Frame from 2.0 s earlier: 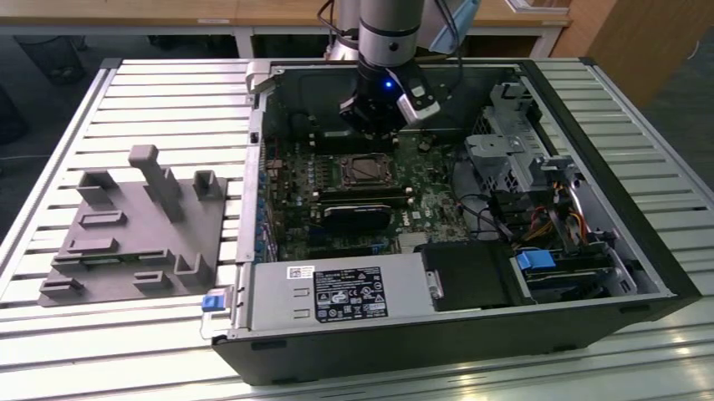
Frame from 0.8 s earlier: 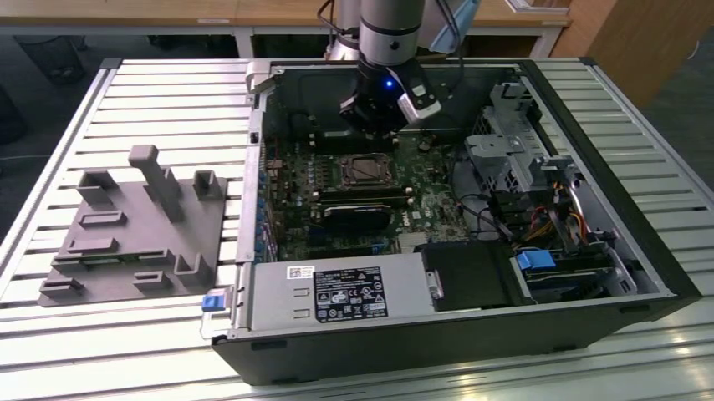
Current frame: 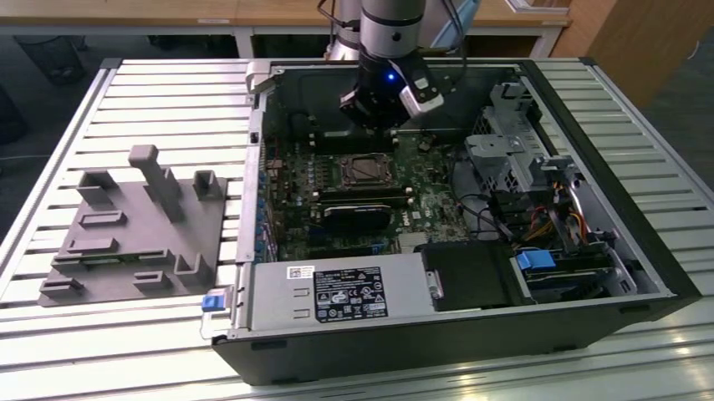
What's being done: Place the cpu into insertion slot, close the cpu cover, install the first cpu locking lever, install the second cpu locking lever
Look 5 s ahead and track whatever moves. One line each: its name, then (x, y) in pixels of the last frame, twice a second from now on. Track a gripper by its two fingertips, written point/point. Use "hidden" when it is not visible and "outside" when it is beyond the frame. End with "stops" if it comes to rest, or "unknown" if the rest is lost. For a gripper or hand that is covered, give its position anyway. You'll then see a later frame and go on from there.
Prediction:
gripper: (377, 151)/(376, 151) (378, 156)/(377, 156) (379, 160)/(378, 160) (379, 159)/(379, 159) (379, 158)/(379, 158) (380, 161)/(380, 161) (381, 166)/(381, 166) (382, 169)/(382, 169) (382, 170)/(382, 170) (382, 173)/(382, 173) (382, 177)/(382, 177)

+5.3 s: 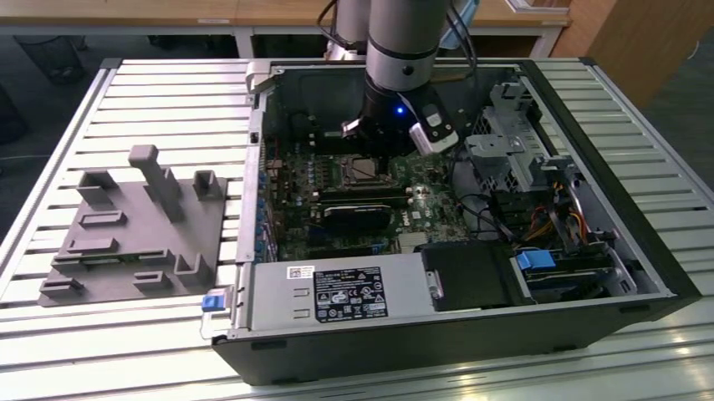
gripper: (382, 178)/(381, 178) (379, 180)/(379, 180) (372, 182)/(371, 182) (364, 183)/(364, 183) (362, 186)/(362, 186) (360, 187)/(360, 187) (356, 189)/(355, 189) (353, 190)/(352, 190) (351, 192)/(351, 192) stops

